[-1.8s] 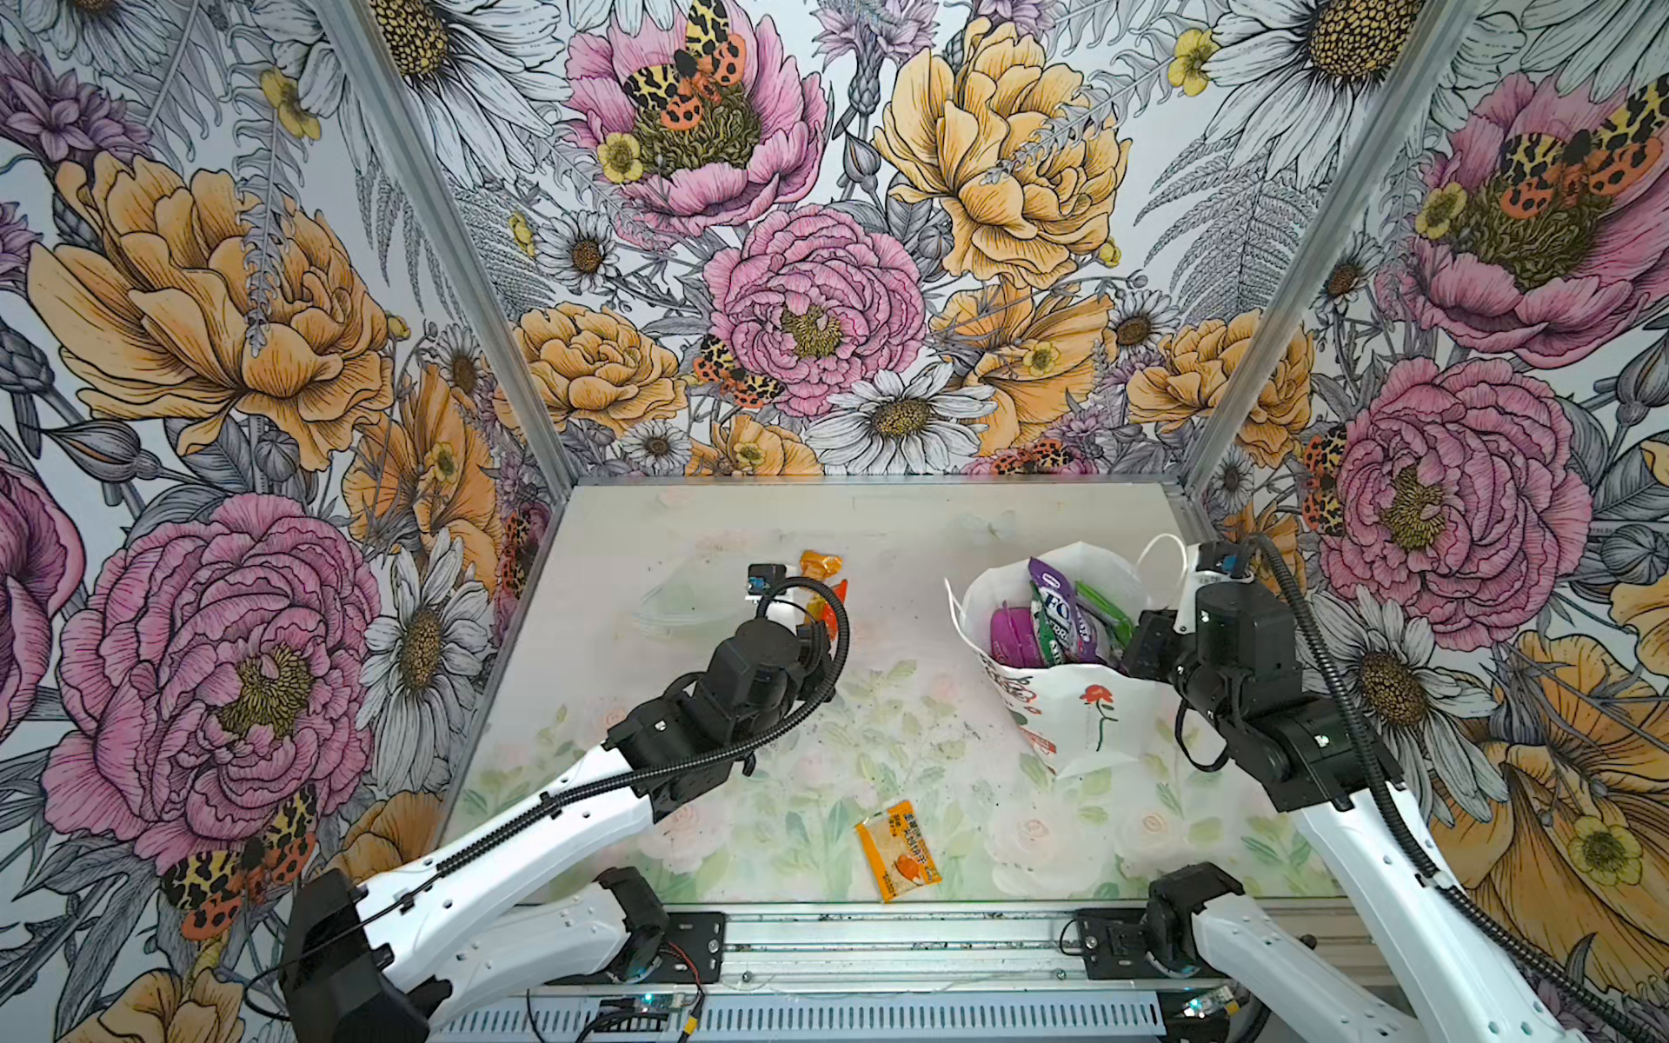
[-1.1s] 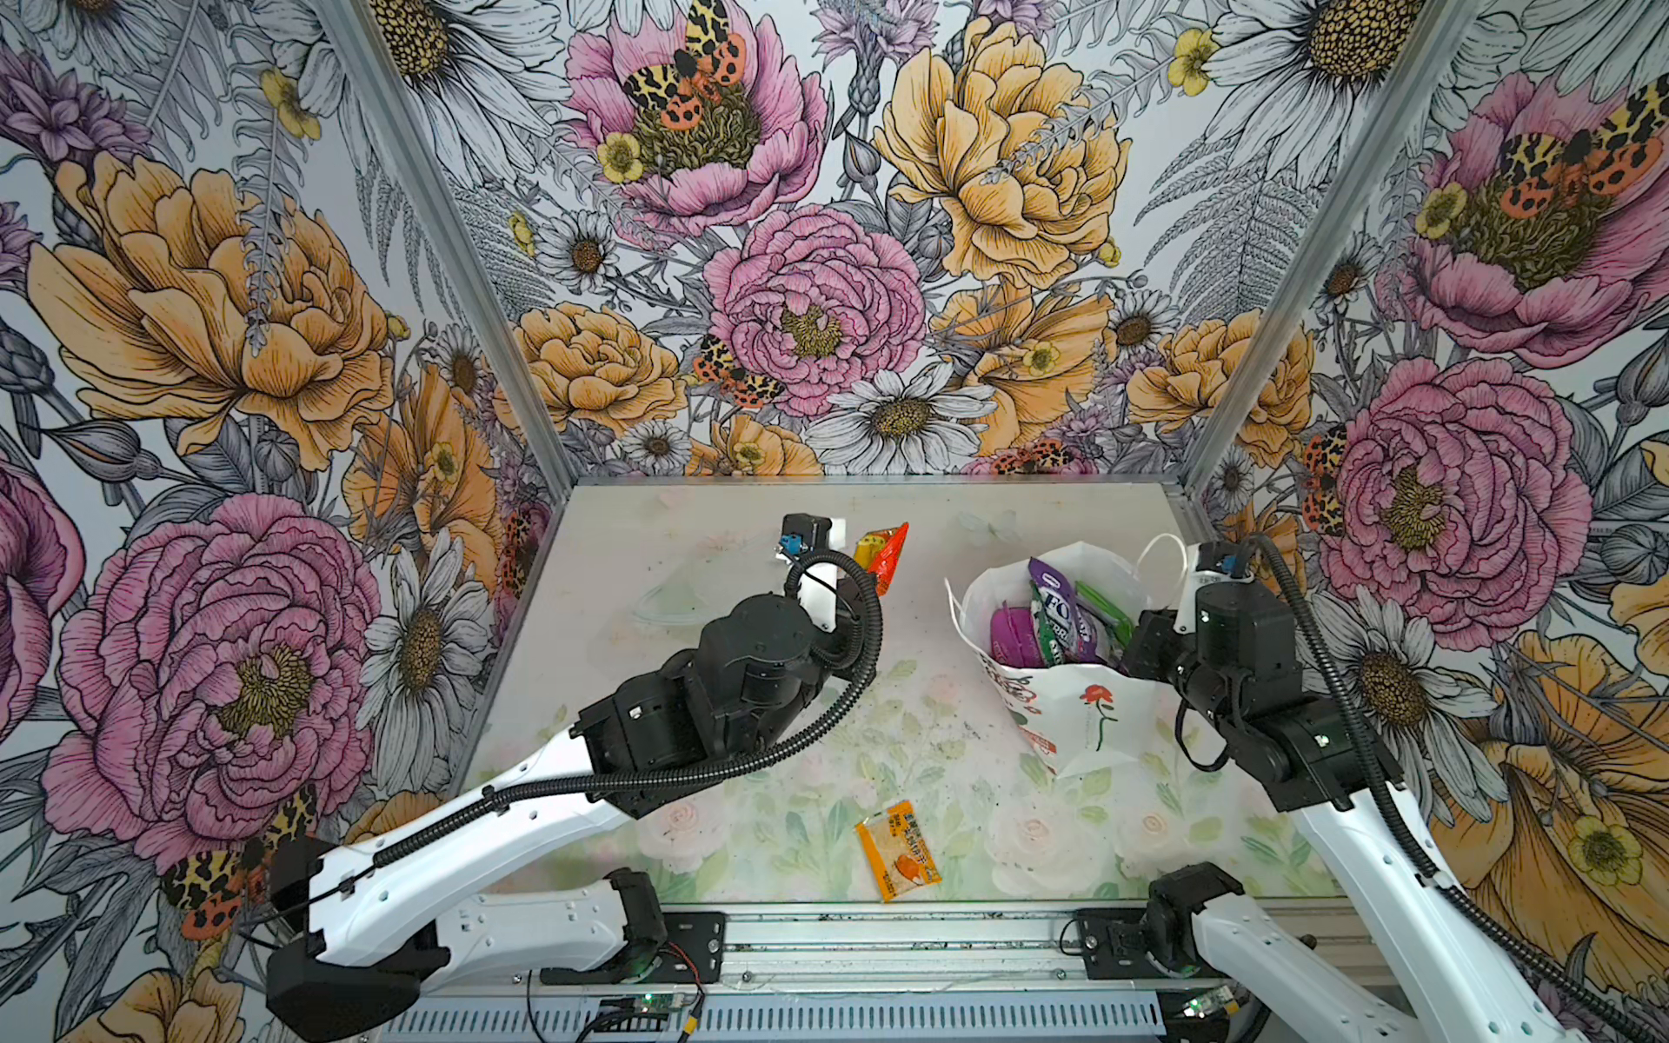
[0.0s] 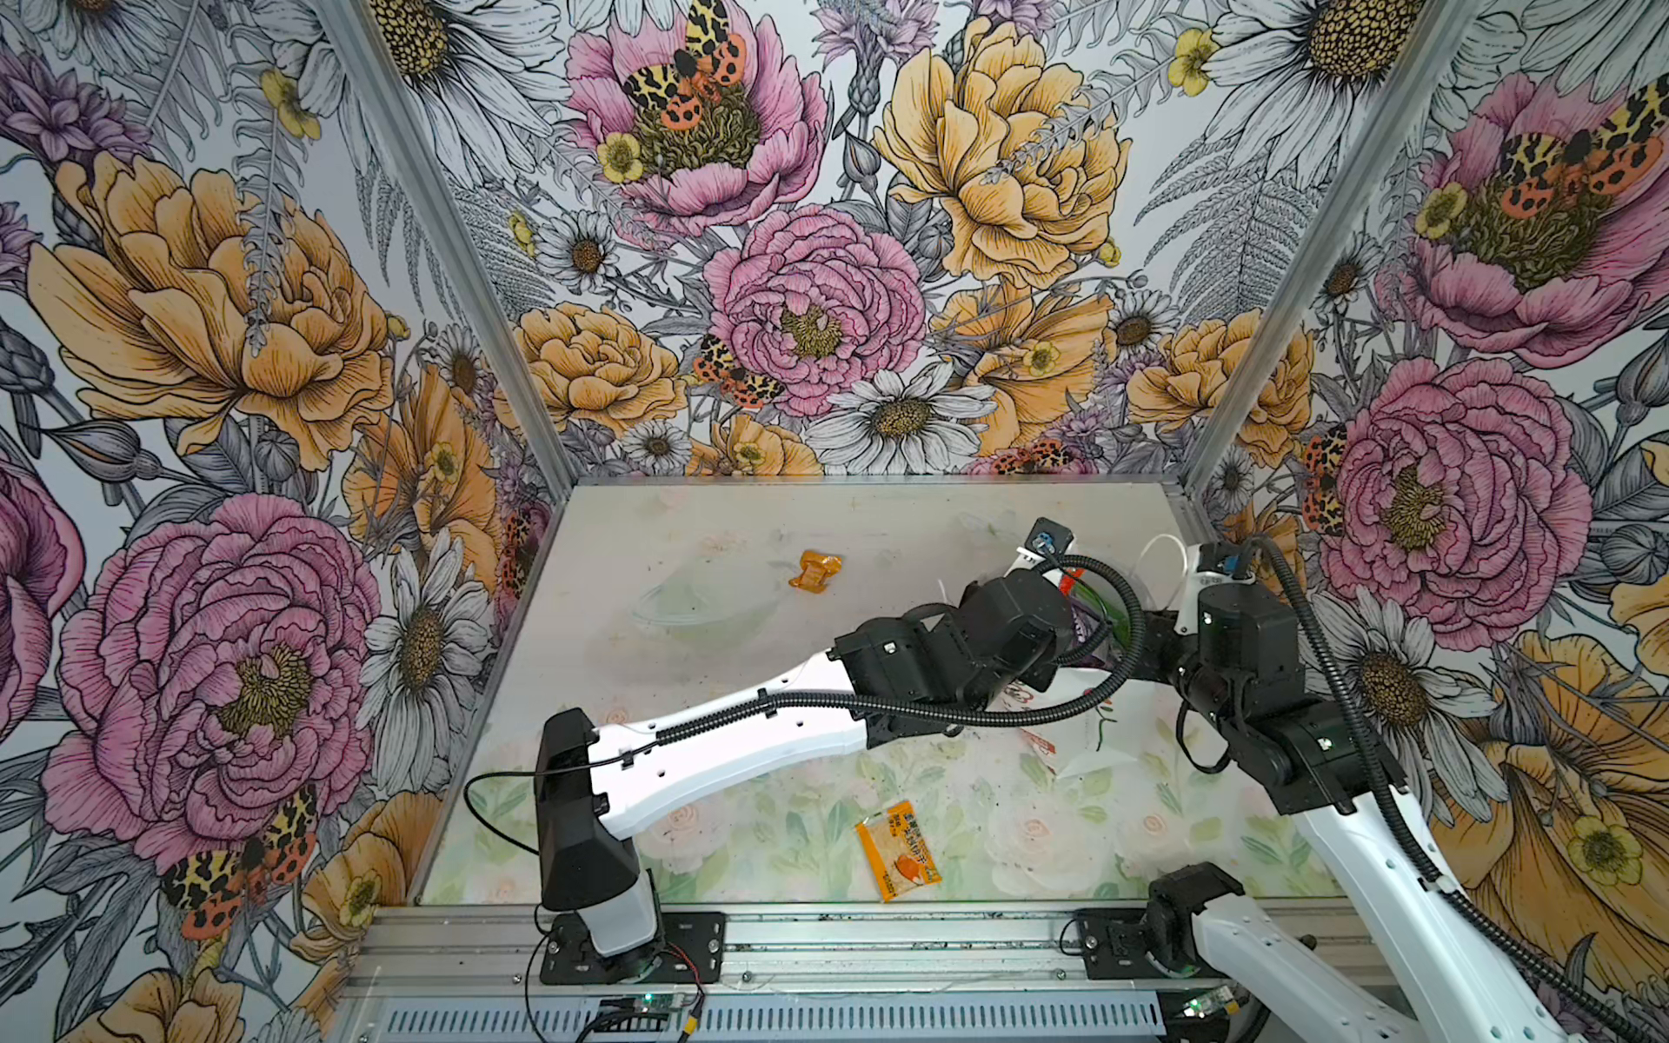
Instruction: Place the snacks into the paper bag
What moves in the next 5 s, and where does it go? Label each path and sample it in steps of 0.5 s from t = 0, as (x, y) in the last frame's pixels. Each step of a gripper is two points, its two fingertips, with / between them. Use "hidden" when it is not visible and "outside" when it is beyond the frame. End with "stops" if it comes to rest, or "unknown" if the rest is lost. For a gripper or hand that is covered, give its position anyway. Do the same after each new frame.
red snack packet: (1061, 587) hidden hidden hidden hidden hidden (999, 639) stops
robot's left gripper: (1043, 602)/(1043, 603) (1023, 602)/(1024, 603) (1039, 629)/(1039, 629) (1048, 625)/(1053, 627) (1038, 596)/(1067, 609) (979, 593)/(1024, 615) (829, 616)/(882, 631) (852, 756)/(899, 785) (855, 882)/(887, 930) (870, 868)/(892, 903) (874, 868)/(887, 888)

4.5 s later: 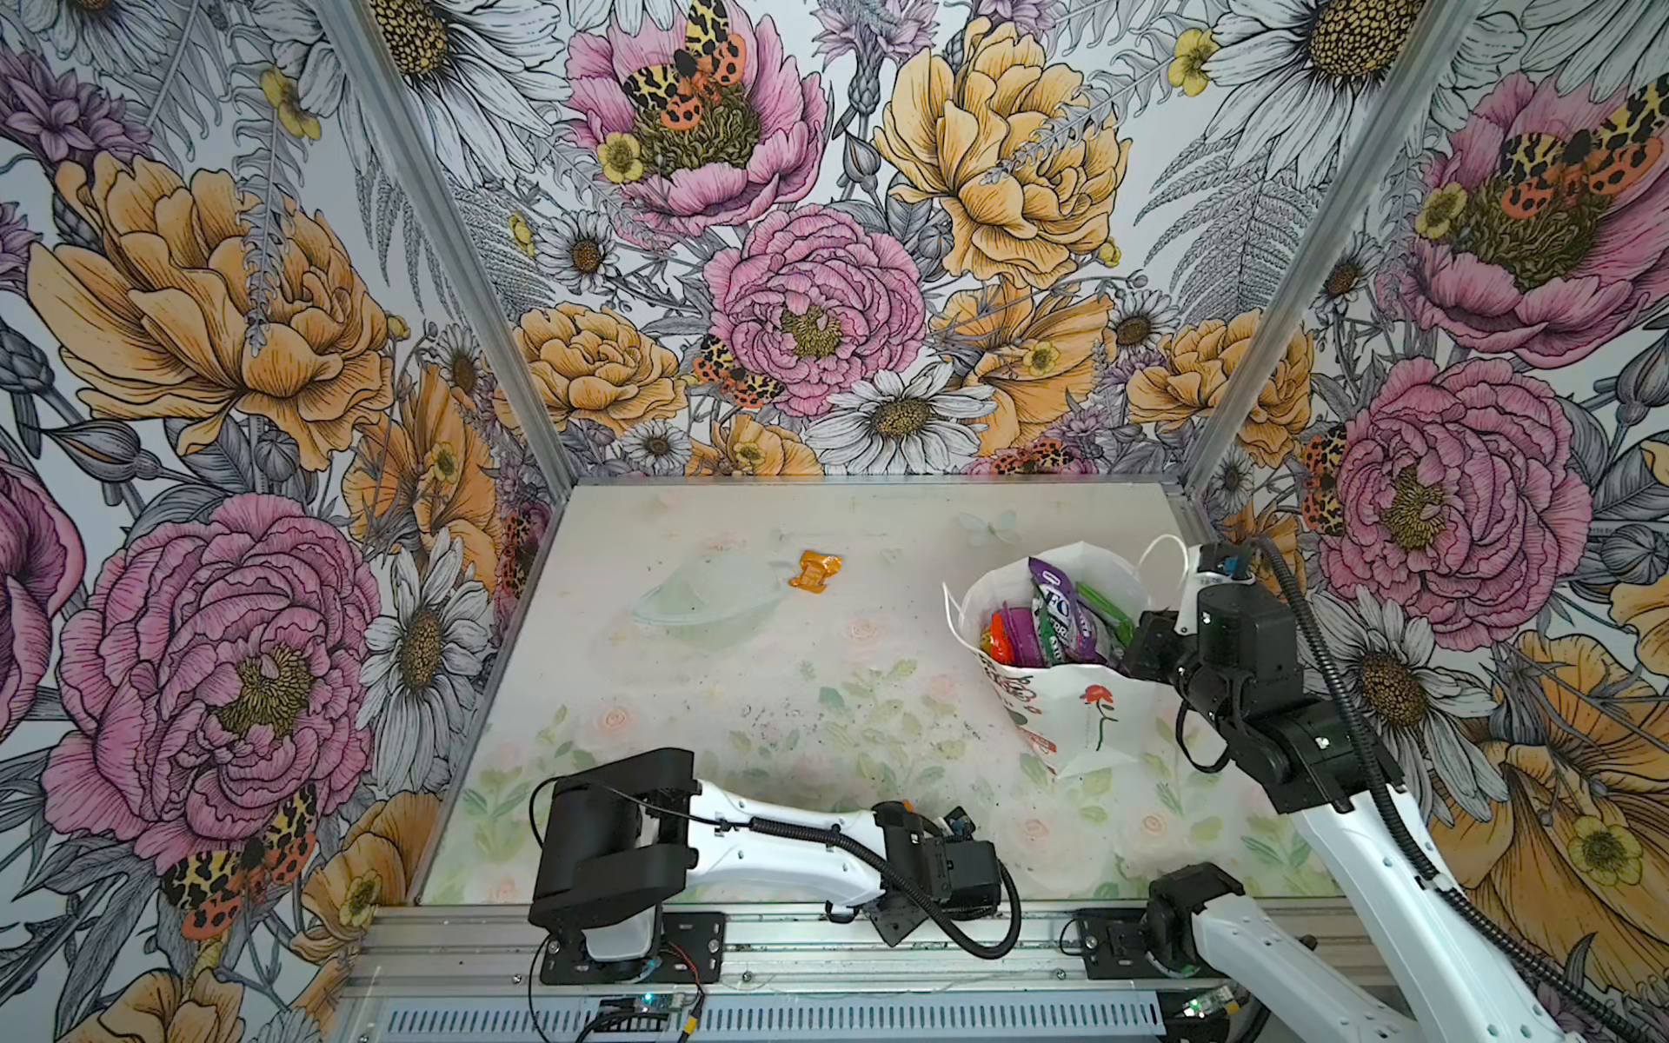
yellow-orange cracker packet: hidden (900, 842) (891, 816) (880, 781) (865, 705) (916, 610) (1012, 555) (1057, 585) (1055, 614) hidden (1027, 628)
robot's left gripper: (870, 868)/(892, 903) (874, 868)/(887, 888) (879, 860)/(882, 864) (866, 820)/(869, 822) (853, 750)/(856, 752) (907, 648)/(911, 651) (1009, 592)/(1012, 595) (1027, 627)/(1030, 630) (1014, 628)/(1017, 631) (1010, 622)/(1024, 636) (1028, 611)/(1047, 629)

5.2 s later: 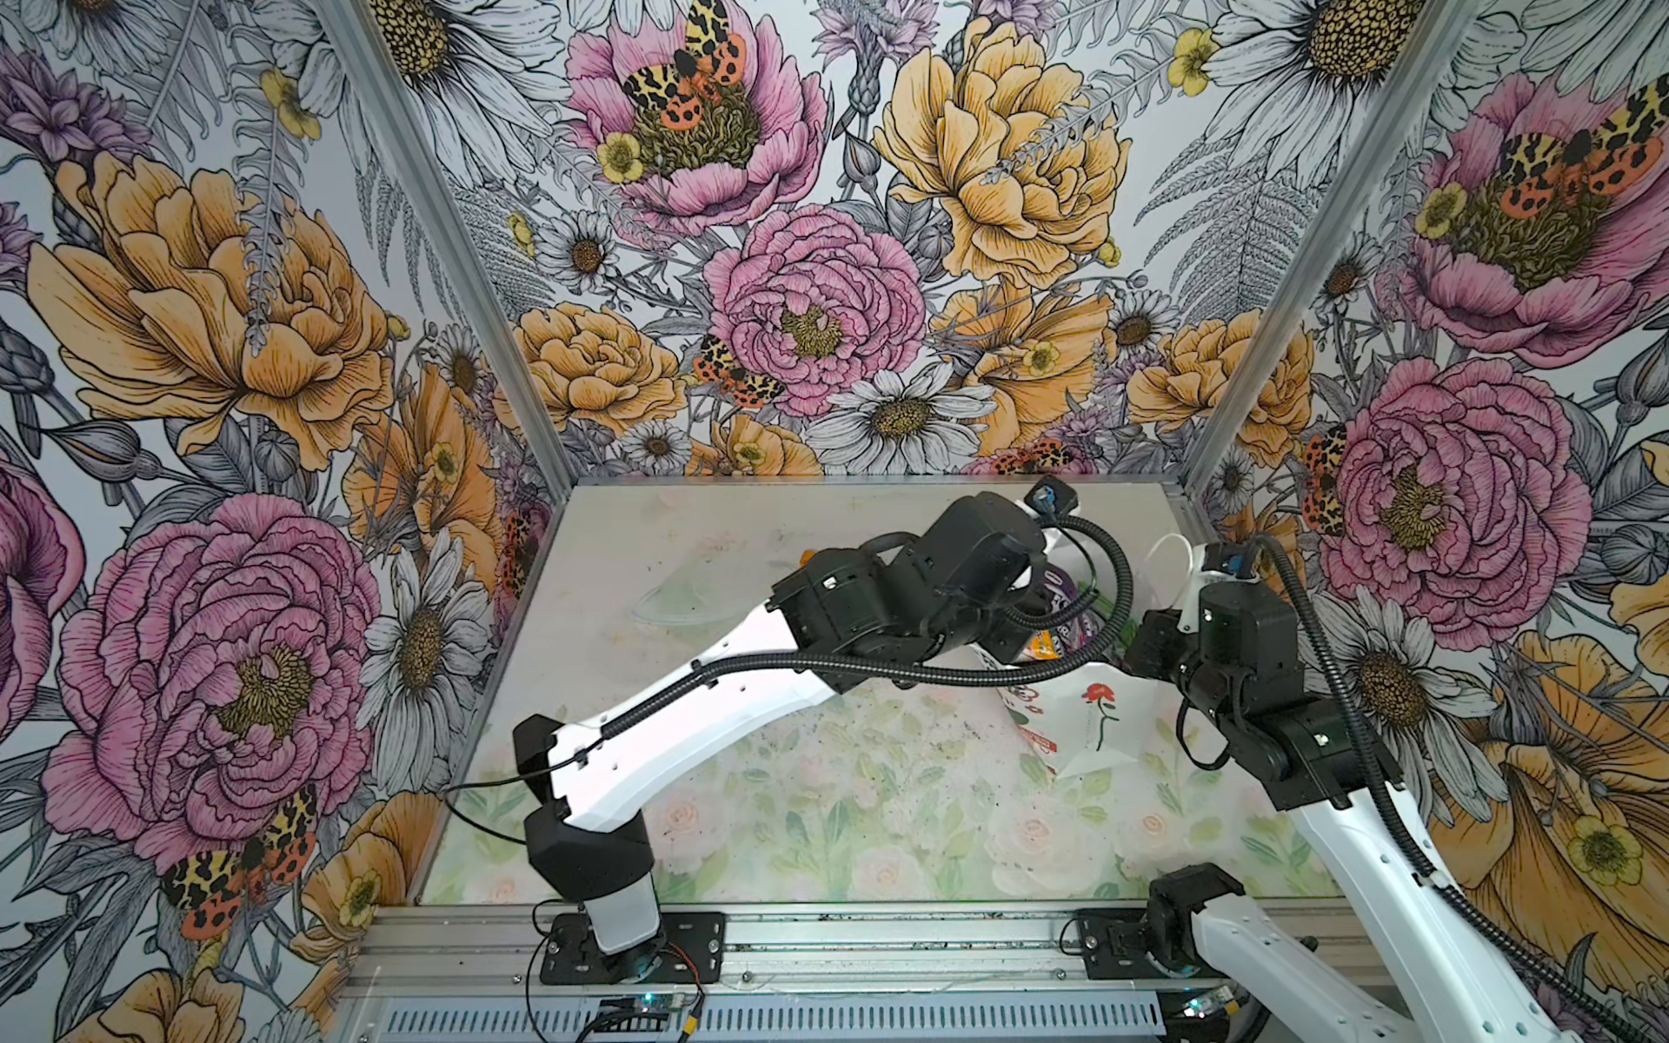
small orange wrapped snack: (816, 568) hidden (816, 568) (816, 568) (816, 568) (813, 570) (808, 574) (806, 579) hidden (970, 495) (1034, 553)
robot's left gripper: (1017, 575)/(1041, 594) (845, 502)/(891, 511) (762, 514)/(815, 513) (774, 543)/(829, 553) (781, 563)/(830, 574) (791, 575)/(827, 584) (799, 576)/(819, 580) (797, 585)/(815, 588) (793, 567)/(813, 571) (882, 488)/(907, 497) (1023, 561)/(1044, 581)

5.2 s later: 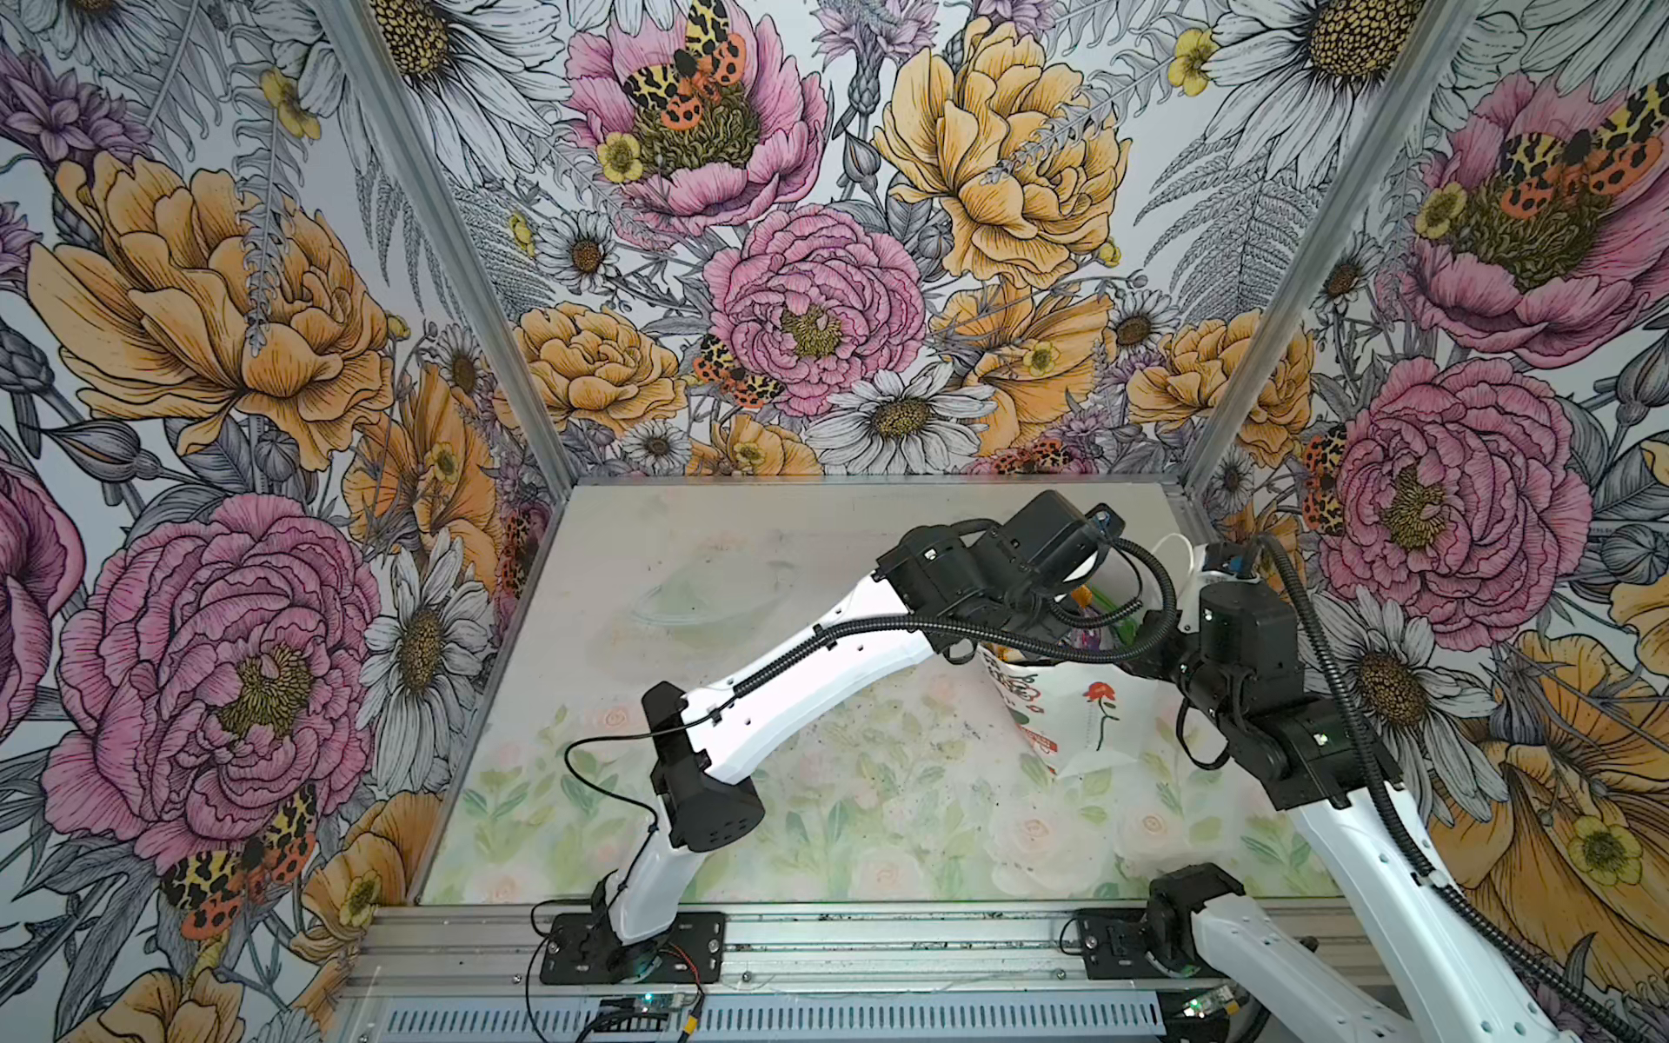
yellow-orange cracker packet: (1020, 628) (1020, 631) (1018, 631) (1018, 630) (1020, 628) (1019, 628) (1017, 628) (1017, 628) (1017, 628) (954, 584) (902, 569)
white paper bag with flower print: (1064, 660) (1064, 660) (1064, 660) (1064, 660) (1064, 660) (1064, 660) (1064, 660) (1064, 660) (1059, 654) (967, 634) (926, 610)
robot's left gripper: (1036, 589)/(1054, 609) (1017, 593)/(1035, 612) (1014, 608)/(1042, 639) (1025, 600)/(1070, 645) (938, 549)/(998, 582) (936, 571)/(964, 583) (965, 575)/(966, 576) (929, 579)/(963, 592) (973, 579)/(974, 579) (966, 498)/(967, 498) (900, 512)/(901, 512)
robot's right gripper: (1147, 616)/(1148, 617) (1147, 616)/(1148, 617) (1147, 616)/(1148, 617) (1147, 617)/(1148, 617) (1147, 617)/(1148, 617) (1147, 617)/(1147, 617) (1146, 617)/(1147, 617) (1146, 617)/(1147, 617) (1131, 611)/(1131, 611) (1038, 593)/(1039, 593) (962, 569)/(962, 569)

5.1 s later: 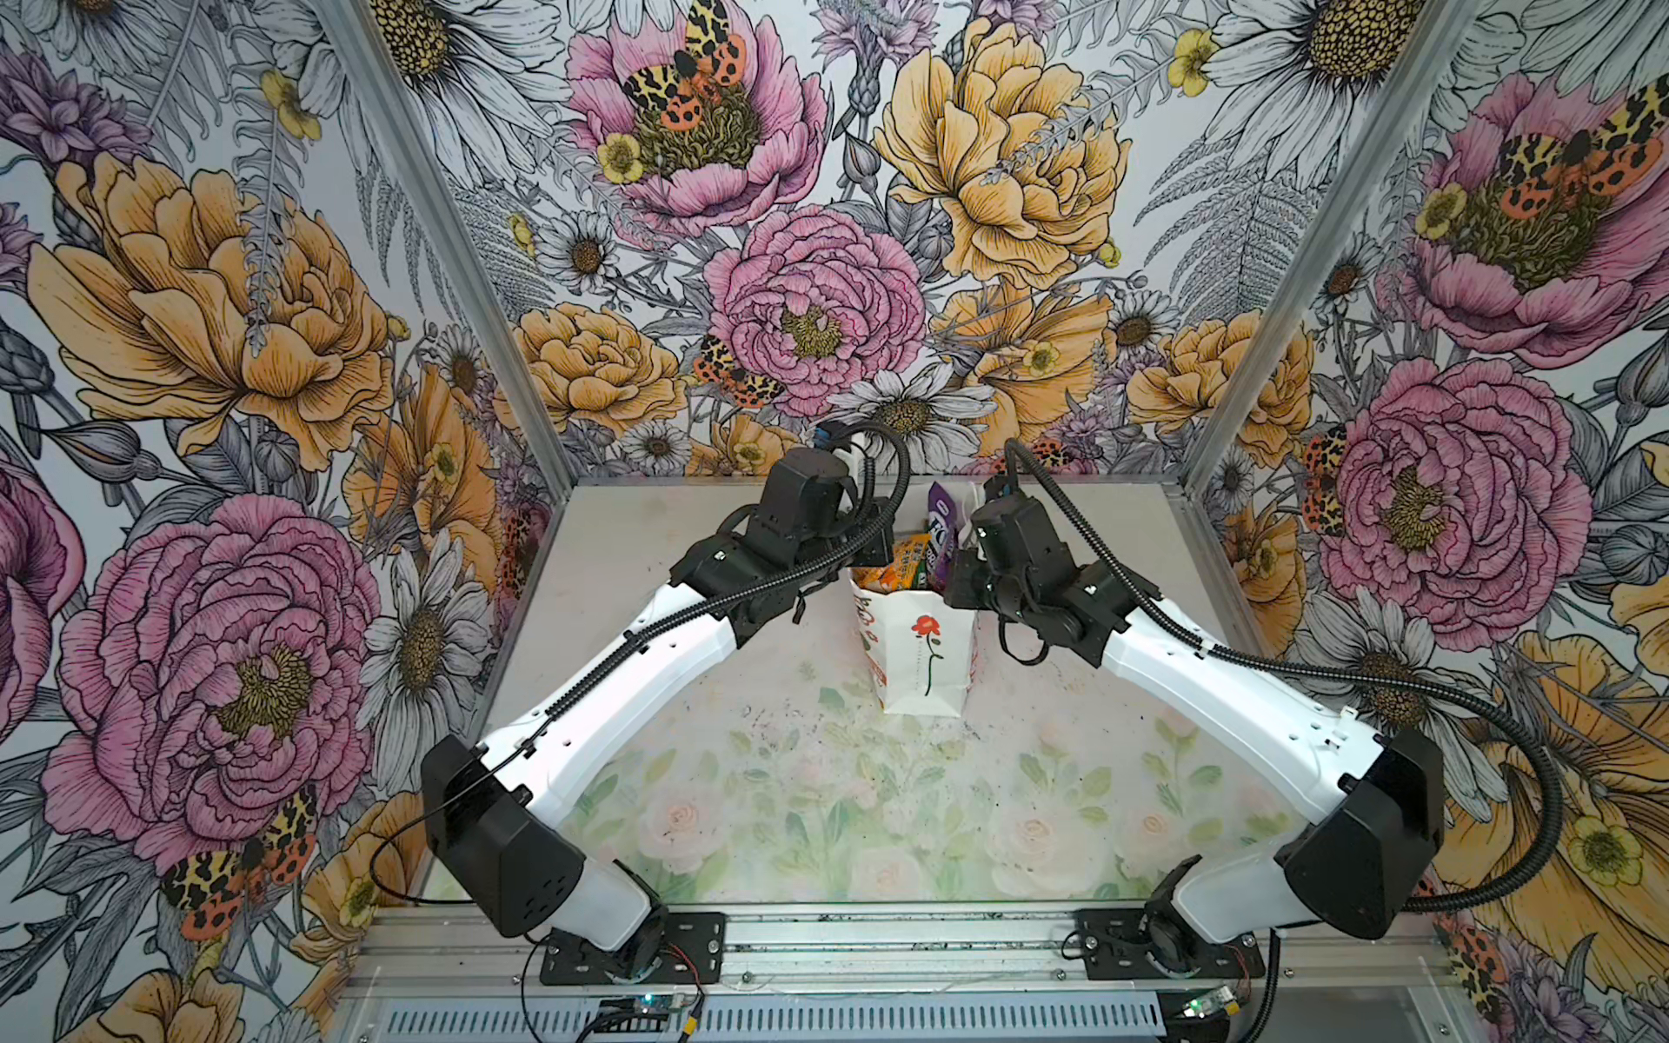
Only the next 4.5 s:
yellow-orange cracker packet: (892, 566) (875, 587) (866, 587) (857, 587) stops
robot's left gripper: (893, 515)/(894, 515) (880, 510)/(881, 510) (861, 504)/(885, 501) (795, 506)/(860, 500) (696, 509)/(776, 499) (582, 621)/(659, 589) (630, 627)/(699, 621) (612, 616)/(678, 603) stops
robot's right gripper: (958, 567)/(959, 567) (962, 561)/(962, 561) (950, 559)/(966, 560) (955, 546)/(1012, 548) (1012, 542)/(1080, 544) (1103, 601)/(1184, 618) (1122, 632)/(1197, 649) (1129, 603)/(1200, 623) (1104, 609)/(1171, 623) (1103, 609)/(1170, 622)

